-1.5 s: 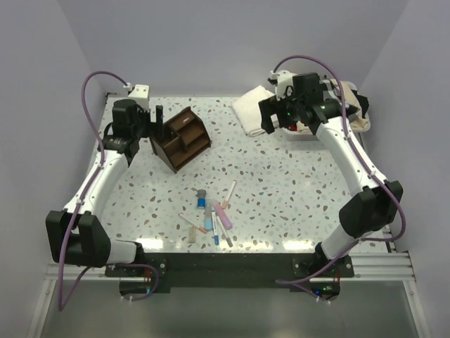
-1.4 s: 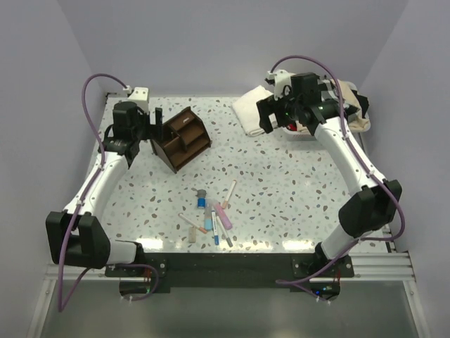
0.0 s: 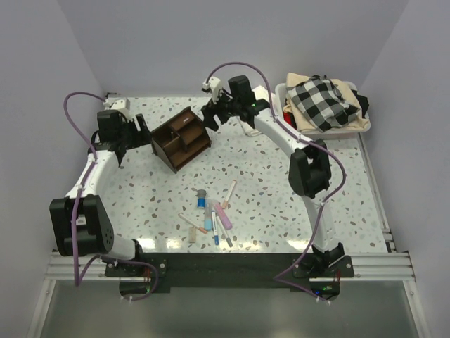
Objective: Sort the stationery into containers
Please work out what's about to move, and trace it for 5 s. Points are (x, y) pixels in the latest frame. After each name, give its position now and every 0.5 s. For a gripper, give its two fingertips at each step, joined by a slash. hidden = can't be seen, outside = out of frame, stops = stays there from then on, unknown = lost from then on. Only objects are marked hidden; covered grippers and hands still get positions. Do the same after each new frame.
brown wooden desk organizer: (181, 139) (181, 138) (181, 138) (199, 132) (215, 132) (226, 133) (231, 131) stops
robot's left gripper: (134, 139)/(152, 135) (135, 139)/(152, 135) (137, 140)/(154, 136) (143, 132)/(161, 131) (147, 130)/(165, 130) (152, 130)/(169, 131) (150, 131)/(171, 135) (197, 160)/(204, 178) (210, 179)/(212, 194) (166, 157)/(177, 172) (151, 142)/(169, 153)
robot's right gripper: (202, 125)/(212, 111) (197, 126)/(206, 115) (196, 120)/(197, 119) (219, 117)/(221, 116) (241, 125)/(242, 124) (253, 124)/(255, 124) (245, 135)/(267, 130) (250, 175)/(262, 157) (261, 178)/(272, 158) (253, 192)/(247, 173) (252, 213)/(234, 203)

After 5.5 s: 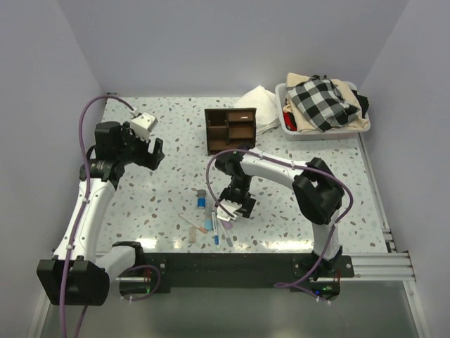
pink highlighter: (222, 215) hidden hidden hidden hidden (166, 139) (222, 88) (215, 99) (217, 114) (215, 119) (214, 119)
robot's left gripper: (144, 144)/(164, 155) (143, 147)/(163, 156) (138, 146)/(159, 155) (138, 147)/(158, 156) (140, 148)/(160, 157) (143, 138)/(162, 147) (147, 132)/(166, 138) (149, 129)/(167, 134) (149, 128)/(167, 134) (160, 126)/(176, 138) (225, 160)/(217, 177)
robot's right gripper: (243, 217)/(227, 212) (236, 223)/(221, 220) (234, 225)/(222, 223) (231, 223)/(222, 221) (220, 215)/(216, 214) (176, 142)/(173, 137) (210, 73)/(213, 69) (206, 82)/(209, 80) (207, 103)/(210, 101) (205, 101)/(217, 93) (274, 87)/(294, 84)

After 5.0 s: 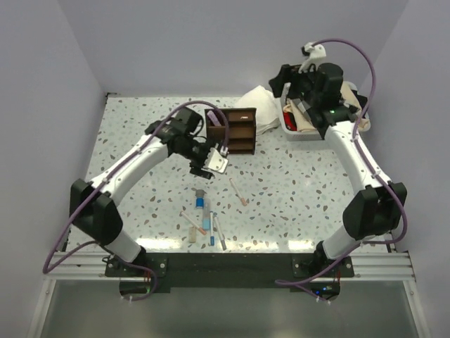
white marker with peach cap: (238, 192) (238, 192) (238, 192) (240, 190) (244, 166) (224, 113) (224, 98) (223, 105) (222, 117) (218, 117) (218, 117)
robot's left gripper: (222, 156)/(215, 175) (247, 186)/(238, 194) (246, 195)/(241, 201) (244, 197)/(242, 198) (252, 173)/(252, 173) (228, 107)/(228, 107) (226, 91)/(226, 91) (225, 98)/(225, 98) (218, 99)/(221, 104) (186, 77)/(197, 95) (158, 128)/(176, 140)
robot's right gripper: (268, 83)/(288, 79) (289, 128)/(306, 127) (291, 131)/(307, 129) (291, 135)/(305, 133) (292, 130)/(306, 128) (293, 120)/(306, 117) (285, 124)/(297, 120) (286, 122)/(299, 118) (283, 124)/(296, 119) (257, 142)/(266, 129) (226, 191)/(215, 178)

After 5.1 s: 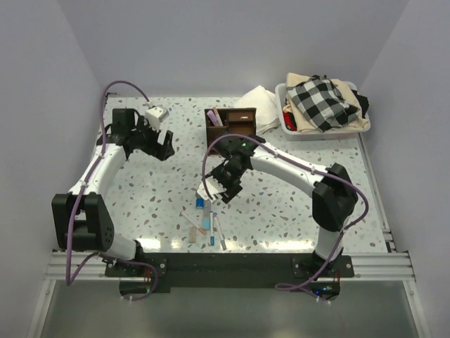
white marker with grey cap: (220, 233) (220, 233) (220, 233) hidden hidden hidden hidden (203, 88) (210, 93) (214, 108) (217, 115)
robot's left gripper: (156, 141)/(174, 151) (140, 151)/(161, 159) (134, 150)/(155, 158) (131, 156)/(153, 163) (129, 157)/(152, 164) (131, 152)/(154, 160) (121, 146)/(144, 148) (155, 122)/(171, 124) (164, 109)/(179, 114) (161, 112)/(178, 116) (160, 113)/(178, 117)
robot's right gripper: (225, 197)/(213, 186) (242, 218)/(229, 213) (240, 231)/(229, 229) (230, 235)/(218, 234) (225, 238)/(217, 238) (223, 221)/(222, 221) (182, 145)/(181, 145) (211, 71)/(211, 71) (208, 92)/(208, 92) (211, 108)/(212, 108) (213, 111)/(221, 104)

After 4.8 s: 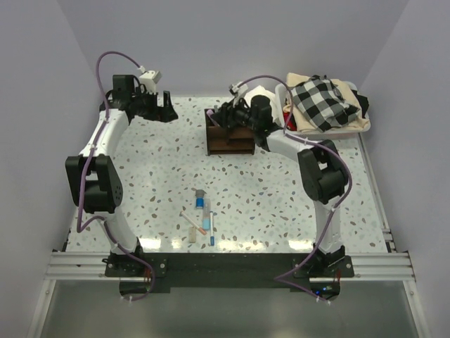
robot's left gripper: (159, 112)/(178, 116) (157, 120)/(175, 127) (148, 138)/(167, 145) (137, 150)/(158, 157) (135, 152)/(157, 160) (135, 157)/(157, 165) (136, 159)/(158, 167) (138, 160)/(159, 168) (146, 156)/(165, 165) (152, 167)/(160, 169) (161, 170)/(161, 170)
robot's right gripper: (211, 115)/(219, 109) (220, 125)/(224, 112) (224, 202)/(213, 195) (225, 224)/(214, 222) (222, 230)/(212, 229) (209, 227)/(200, 226) (207, 226)/(197, 225) (202, 223)/(200, 223) (193, 196)/(190, 195) (198, 113)/(198, 109) (210, 75)/(213, 73)

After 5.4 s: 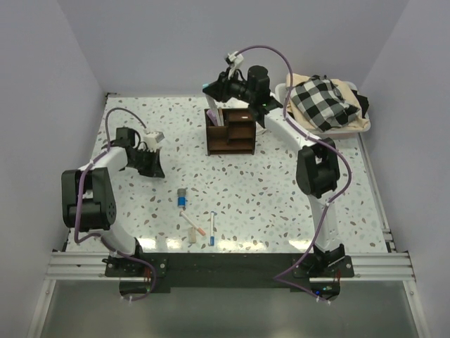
light blue highlighter: (210, 98) (211, 110) (211, 106) hidden (214, 121) stops
robot's left gripper: (164, 176)/(164, 176) (167, 180)/(167, 180) (166, 179)/(167, 180) (160, 174)/(164, 176) (145, 157)/(163, 163) (122, 91)/(150, 103) (205, 158)/(203, 181) (213, 209)/(205, 217) (213, 217)/(207, 222) (217, 222)/(211, 226) (215, 228)/(211, 230)
robot's right gripper: (204, 90)/(206, 88) (203, 103)/(205, 101) (203, 97)/(205, 94) (206, 109)/(209, 104) (207, 104)/(220, 88) (242, 139)/(254, 114) (271, 139)/(293, 127) (279, 138)/(301, 130) (277, 141)/(298, 134) stops

